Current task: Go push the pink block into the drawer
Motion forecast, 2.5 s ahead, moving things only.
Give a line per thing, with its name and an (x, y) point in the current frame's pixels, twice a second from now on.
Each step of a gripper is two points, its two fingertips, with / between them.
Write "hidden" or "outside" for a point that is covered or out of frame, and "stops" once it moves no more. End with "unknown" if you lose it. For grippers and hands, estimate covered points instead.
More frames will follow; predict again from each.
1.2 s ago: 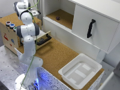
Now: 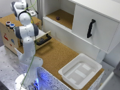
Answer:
gripper: (24, 22)/(24, 22) (27, 22)/(27, 22) (28, 23)/(28, 23) (30, 22)/(27, 23) (32, 22)/(26, 23) (32, 22)/(26, 23)

